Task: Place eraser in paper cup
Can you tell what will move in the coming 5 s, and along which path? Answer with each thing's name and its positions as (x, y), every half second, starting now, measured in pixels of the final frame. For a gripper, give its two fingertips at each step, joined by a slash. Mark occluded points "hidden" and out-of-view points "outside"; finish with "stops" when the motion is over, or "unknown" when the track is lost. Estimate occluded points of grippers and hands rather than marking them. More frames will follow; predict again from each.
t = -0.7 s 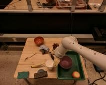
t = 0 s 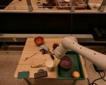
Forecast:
dark rectangular eraser: (41, 75) (41, 75) (41, 75) (41, 75) (41, 75) (41, 75) (41, 75) (41, 75) (41, 75) (41, 74) (40, 72)
robot's right gripper: (52, 54)/(54, 66) (52, 54)/(54, 66) (52, 54)/(54, 66) (52, 54)/(54, 67) (40, 63)/(45, 77) (32, 70)/(38, 84) (35, 68)/(40, 82) (36, 68)/(40, 81) (36, 69)/(39, 82) (36, 71)/(38, 80) (36, 73)/(37, 77)

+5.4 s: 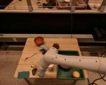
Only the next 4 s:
dark rectangular eraser: (39, 71) (39, 63) (41, 60) (44, 60) (47, 60) (49, 60) (50, 60) (51, 61) (51, 63)
robot's right gripper: (35, 71)/(36, 75) (36, 63)/(37, 67) (38, 60)/(39, 64) (41, 61)/(42, 64) (44, 60)/(44, 63) (46, 60)/(47, 63) (47, 60)/(48, 63) (48, 61)/(49, 65) (47, 59)/(50, 68)

